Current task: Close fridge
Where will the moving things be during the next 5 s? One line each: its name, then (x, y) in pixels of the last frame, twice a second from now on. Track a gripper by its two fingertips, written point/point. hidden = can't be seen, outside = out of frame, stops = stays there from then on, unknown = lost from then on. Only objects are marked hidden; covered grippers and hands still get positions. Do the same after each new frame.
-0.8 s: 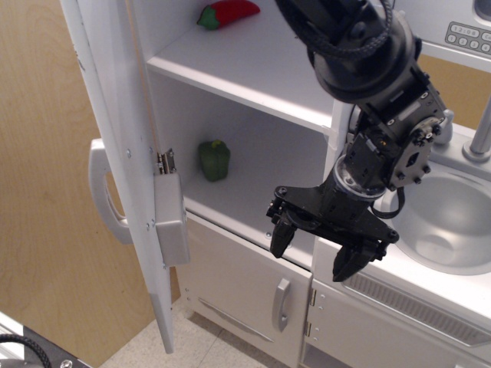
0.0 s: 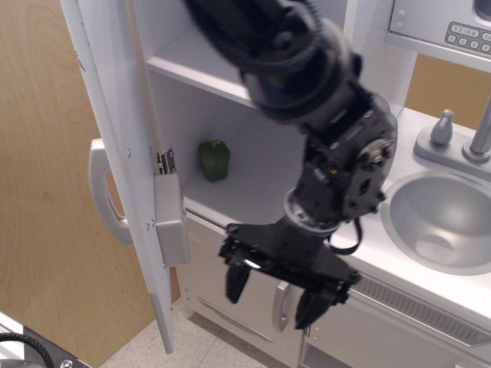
white fridge door with gray handle: (127, 142) (127, 142) (127, 142) (127, 142) (127, 142) (155, 138) (183, 135) (212, 131) (226, 126) (232, 123) (235, 120)
black two-finger gripper: (232, 302)/(299, 328) (156, 328)/(225, 353) (95, 328)/(165, 357) (65, 296)/(131, 327) (38, 269)/(98, 304) (72, 232)/(132, 260) (106, 195)/(166, 215) (140, 158)/(200, 170) (173, 126)/(231, 132) (191, 106)/(249, 108) (196, 96)/(254, 96)

